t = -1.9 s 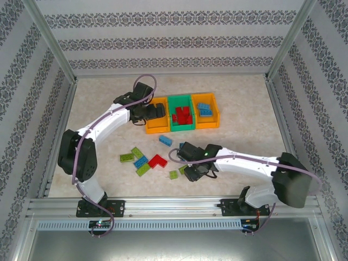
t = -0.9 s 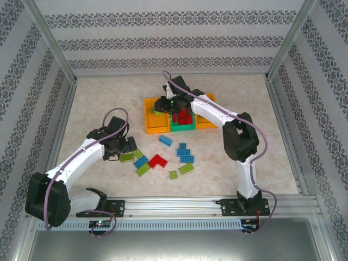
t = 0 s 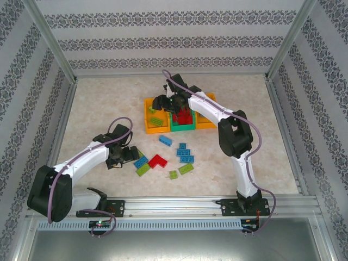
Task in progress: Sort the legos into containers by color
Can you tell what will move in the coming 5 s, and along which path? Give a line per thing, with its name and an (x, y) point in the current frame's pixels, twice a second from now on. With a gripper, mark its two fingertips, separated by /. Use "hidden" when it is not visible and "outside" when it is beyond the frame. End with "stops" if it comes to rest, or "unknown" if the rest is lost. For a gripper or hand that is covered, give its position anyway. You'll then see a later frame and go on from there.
long green brick: hidden hidden (127, 158) hidden hidden hidden hidden hidden (159, 114) stops
robot's left gripper: (117, 164)/(135, 158) (119, 163)/(135, 159) (119, 161)/(133, 158) (117, 161)/(132, 157) (120, 159)/(131, 156) (120, 142)/(131, 139) (143, 113)/(154, 110) (150, 114)/(161, 111) (149, 114)/(163, 110) (146, 115)/(163, 110) (144, 117)/(161, 111)
robot's right gripper: (155, 108)/(165, 110) (162, 105)/(172, 109) (163, 106)/(173, 110) (163, 107)/(174, 111) (163, 107)/(173, 111) (169, 112)/(180, 114) (181, 152)/(197, 148) (181, 167)/(197, 162) (180, 173)/(197, 167) (183, 173)/(197, 167) (185, 172)/(196, 167)

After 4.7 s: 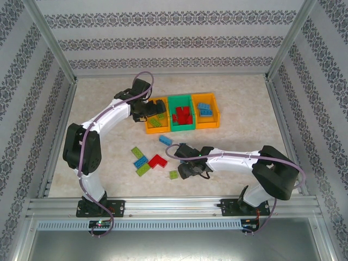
long green brick: (137, 153) (137, 153) (137, 153) (137, 153) (137, 153) (137, 153) (136, 154) (134, 153) (141, 134) (153, 108) hidden
robot's left gripper: (145, 117)/(162, 111) (141, 118)/(159, 112) (130, 138)/(148, 132) (125, 154)/(143, 147) (126, 157)/(144, 149) (130, 158)/(145, 151) (130, 158)/(140, 153) (130, 158)/(137, 155) (139, 131)/(145, 129) (152, 108)/(158, 106) (150, 114)/(163, 110)
robot's right gripper: (185, 172)/(196, 167) (183, 168)/(194, 163) (166, 129)/(177, 127) (153, 111)/(163, 111) (151, 111)/(164, 112) (155, 107)/(168, 108) (184, 113)/(198, 115) (199, 121)/(214, 125) (198, 135)/(214, 136) (184, 146)/(198, 142) (167, 146)/(179, 138)

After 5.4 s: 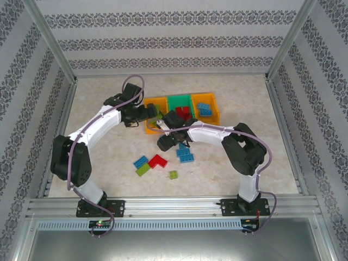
orange bin: (157, 115) (157, 115) (157, 115) (157, 115) (157, 115) (157, 115) (157, 115) (157, 115) (155, 114) (150, 114) (147, 114)
green bin: (181, 113) (181, 113) (181, 113) (181, 113) (181, 113) (181, 113) (181, 113) (181, 113) (179, 112) (174, 112) (172, 113)
orange bin: (206, 110) (206, 110) (206, 110) (206, 110) (206, 110) (206, 110) (206, 110) (206, 110) (203, 110) (198, 111) (196, 112)
small green brick: hidden (150, 109) (150, 109) (150, 109) (150, 109) (150, 109) (150, 109) (150, 109) (148, 108) (144, 108) (142, 108)
long green brick: (155, 122) (155, 122) (155, 122) (155, 122) (155, 122) hidden hidden hidden hidden (146, 120) hidden
long green brick: (157, 110) (157, 110) (157, 110) (157, 110) (157, 110) (157, 110) (157, 110) (157, 110) (154, 110) (150, 109) (148, 108)
long blue brick: (165, 140) (165, 140) (171, 128) (195, 114) (202, 113) (201, 116) (201, 116) (202, 116) (200, 115) (195, 116) hidden
robot's left gripper: (135, 121)/(153, 114) (125, 130)/(143, 122) (123, 134)/(141, 127) (123, 144)/(142, 139) (128, 147)/(147, 144) (156, 138)/(174, 137) (176, 139)/(190, 139) (177, 144)/(190, 145) (178, 145)/(188, 145) (178, 147)/(185, 147) (177, 147)/(183, 148)
robot's right gripper: (162, 145)/(172, 138) (164, 144)/(169, 141) (171, 131)/(174, 129) (207, 108)/(211, 109) (203, 111)/(211, 112) (208, 111)/(220, 114) (220, 118)/(234, 123) (219, 115)/(230, 119) (211, 114)/(218, 116) (208, 118)/(211, 119) (206, 122)/(209, 122)

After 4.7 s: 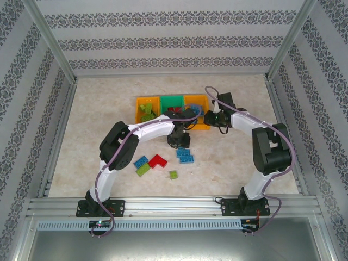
small blue brick: (182, 146) (185, 137) (189, 127) (192, 122) (193, 121) (195, 120) (195, 120) (195, 120) (195, 120) (195, 120) hidden
long blue brick: (186, 159) (186, 160) (186, 160) (186, 160) (186, 160) (186, 160) (186, 161) (185, 161) (185, 161) (185, 160) (188, 148)
robot's left gripper: (178, 147)/(184, 147) (176, 147)/(181, 147) (189, 123)/(194, 123) (190, 119)/(195, 118) (188, 118)/(201, 117) (189, 117)/(206, 114) (170, 115)/(187, 109) (149, 122)/(166, 115) (138, 127)/(154, 118) (136, 133)/(150, 123) (133, 133)/(149, 123)
robot's right gripper: (206, 121)/(209, 121) (206, 120)/(210, 121) (208, 117)/(215, 120) (207, 132)/(216, 134) (205, 144)/(214, 146) (186, 160)/(200, 159) (176, 157)/(194, 155) (173, 157)/(191, 155) (178, 157)/(190, 155) (179, 156)/(191, 154) (180, 150)/(192, 149)

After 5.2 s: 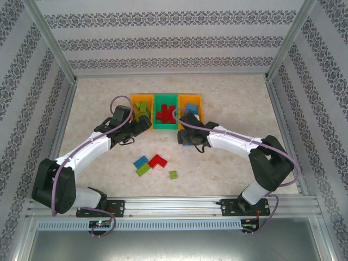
long blue brick: (189, 142) (188, 146) (188, 150) (188, 154) hidden hidden (190, 115) (190, 119) stops
long blue brick: (141, 162) (141, 162) (141, 162) (141, 162) (141, 162) (141, 162) (141, 162) (141, 162) (140, 163) (141, 155) hidden
robot's left gripper: (132, 133)/(148, 124) (131, 134)/(146, 125) (131, 135)/(146, 125) (130, 136)/(146, 127) (130, 137)/(145, 127) (129, 140)/(145, 131) (124, 154)/(141, 145) (131, 166)/(148, 156) (132, 168)/(146, 160) (134, 164)/(145, 158) (165, 116)/(175, 111)
robot's right gripper: (182, 138)/(194, 138) (182, 140)/(193, 139) (182, 150)/(195, 148) (180, 154)/(196, 152) (185, 155)/(197, 154) (190, 120)/(202, 121) (185, 111)/(198, 112) (184, 111)/(199, 112) (190, 111)/(206, 112) (198, 129)/(214, 130) (203, 150)/(220, 152)

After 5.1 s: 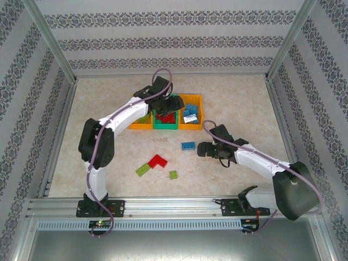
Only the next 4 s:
long blue brick: (188, 146) (188, 146) hidden hidden hidden hidden hidden (188, 107) hidden
robot's left gripper: (171, 111)/(181, 107) (186, 105)/(195, 100) (185, 104)/(199, 96) (178, 107)/(192, 99) (164, 119)/(180, 111) (160, 124)/(175, 116) (150, 130)/(166, 124) (141, 143)/(159, 137) (138, 144)/(156, 139)
robot's right gripper: (201, 151)/(218, 152) (197, 152)/(213, 154) (191, 154)/(208, 155) (181, 149)/(199, 149) (180, 148)/(195, 147) (184, 147)/(196, 146) (188, 112)/(198, 114) (184, 100)/(197, 105) (179, 109)/(195, 111)

